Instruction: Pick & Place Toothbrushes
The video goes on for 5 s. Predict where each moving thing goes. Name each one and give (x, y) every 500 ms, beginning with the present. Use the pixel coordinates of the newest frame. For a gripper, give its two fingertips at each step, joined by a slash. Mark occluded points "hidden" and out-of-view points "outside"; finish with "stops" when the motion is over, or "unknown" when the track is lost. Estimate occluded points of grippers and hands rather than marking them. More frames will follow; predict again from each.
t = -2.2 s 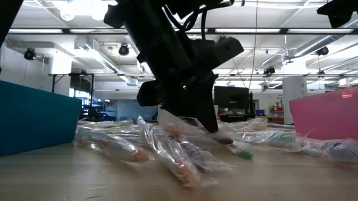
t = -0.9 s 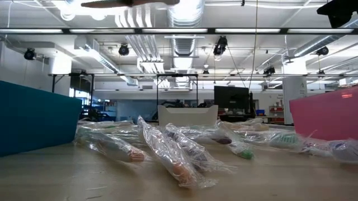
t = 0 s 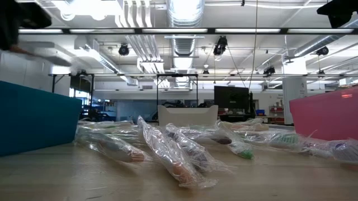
robot's left gripper: (5, 49)/(1, 48) outside outside outside outside outside (128, 13)/(131, 11) (158, 40)/(162, 38) (156, 60)/(160, 59) (148, 69)/(153, 68) (147, 79)/(152, 77)
robot's right gripper: (317, 12)/(317, 13) (317, 12)/(317, 13) (317, 12)/(317, 13) (317, 12)/(317, 13) (317, 12)/(317, 13) (317, 12)/(317, 13) (312, 0)/(312, 0) outside (280, 4)/(280, 5) (270, 26)/(270, 26) (263, 41)/(263, 41)

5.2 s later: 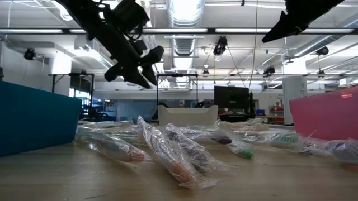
wrapped grey toothbrush: (193, 128) (193, 128) (193, 128) (193, 128) (193, 128) (193, 128) (194, 102) (202, 69) (215, 37) (216, 28) (216, 28)
robot's left gripper: (148, 87)/(156, 84) (156, 91)/(163, 87) (174, 96)/(178, 93) (183, 117)/(186, 116) (180, 132)/(183, 133) (180, 136)/(181, 136) (166, 117)/(167, 118) (207, 69)/(208, 68) (209, 44)/(210, 43) (212, 38)/(213, 37) (212, 37)/(213, 36)
robot's right gripper: (263, 42)/(263, 42) (264, 45)/(264, 45) (264, 45)/(264, 45) (264, 45)/(264, 45) (264, 45)/(264, 46) (264, 45)/(264, 45) (265, 46)/(265, 46) (263, 48)/(263, 48) (246, 33)/(246, 36) (228, 27)/(230, 33) (213, 27)/(216, 31)

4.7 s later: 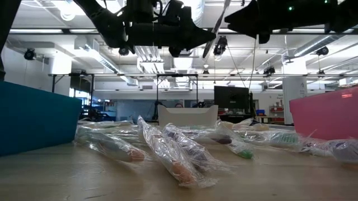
wrapped grey toothbrush: (216, 28) (216, 28) (214, 28) (209, 48) (204, 68) (190, 88) (183, 101) hidden hidden hidden hidden
robot's left gripper: (212, 37)/(213, 36) (213, 37)/(213, 36) (213, 39)/(214, 37) (190, 49)/(196, 48) (161, 42)/(168, 40) (151, 43)/(158, 41) (151, 44)/(158, 43) (151, 44)/(158, 42) (151, 44)/(158, 42) (151, 44)/(158, 42) (151, 42)/(158, 39)
robot's right gripper: (223, 21)/(226, 28) (208, 27)/(211, 30) (209, 29)/(210, 29) (213, 47)/(214, 47) (198, 70)/(198, 70) (186, 90)/(186, 90) (188, 108)/(188, 108) (189, 115)/(190, 115) (179, 104)/(180, 105) (173, 108)/(173, 108) (174, 118)/(174, 118)

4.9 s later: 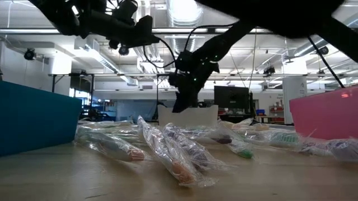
robot's right gripper: (173, 116)/(173, 116) (179, 119)/(179, 119) (182, 107)/(182, 107) (211, 56)/(211, 56) (239, 34)/(239, 35) (275, 65)/(275, 65) (298, 89)/(299, 89) (313, 109)/(314, 108) (311, 125)/(312, 124) (311, 134)/(311, 133) (310, 134)/(310, 134)

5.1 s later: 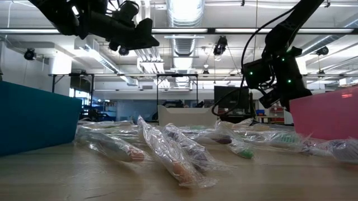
wrapped green and white toothbrush: hidden hidden (300, 118) (282, 95) (253, 68) (234, 53) (227, 44) (229, 32) stops
robot's left gripper: (151, 45)/(158, 44) (151, 45)/(158, 43) (151, 45)/(158, 43) (151, 45)/(158, 43) (153, 44)/(160, 42) (162, 39)/(167, 34) (184, 40)/(184, 33) (212, 36)/(213, 29) (229, 42)/(230, 35) (232, 38)/(232, 31) (233, 36)/(233, 34)
robot's right gripper: (307, 133)/(307, 133) (308, 133)/(307, 132) (286, 119)/(286, 119) (256, 83)/(256, 83) (230, 46)/(230, 47) (216, 22)/(216, 23) (215, 10)/(215, 11) (234, 2)/(234, 3) (237, 6)/(237, 7) (236, 2)/(236, 2) (234, 1)/(234, 1)

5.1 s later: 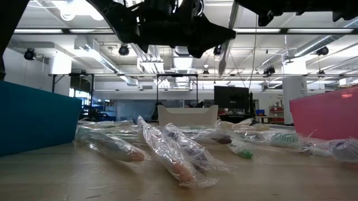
wrapped green and white toothbrush: (230, 32) (230, 32) (228, 47) (201, 54) (177, 61) (170, 73) (172, 75) (176, 72) (179, 70) (178, 69) (180, 72)
robot's left gripper: (233, 36)/(233, 35) (233, 37)/(233, 36) (229, 55)/(229, 54) (197, 64)/(197, 63) (170, 68)/(170, 67) (163, 82)/(163, 81) (170, 82)/(170, 80) (174, 78)/(174, 76) (174, 77)/(174, 75) (183, 77)/(182, 71) (191, 69)/(194, 64)
robot's right gripper: (234, 0)/(234, 1) outside/(234, 0) outside (241, 2)/(236, 14) (231, 25)/(227, 34) (220, 52)/(216, 60) (215, 67)/(211, 72) (213, 65)/(211, 68) (212, 67)/(212, 67) stops

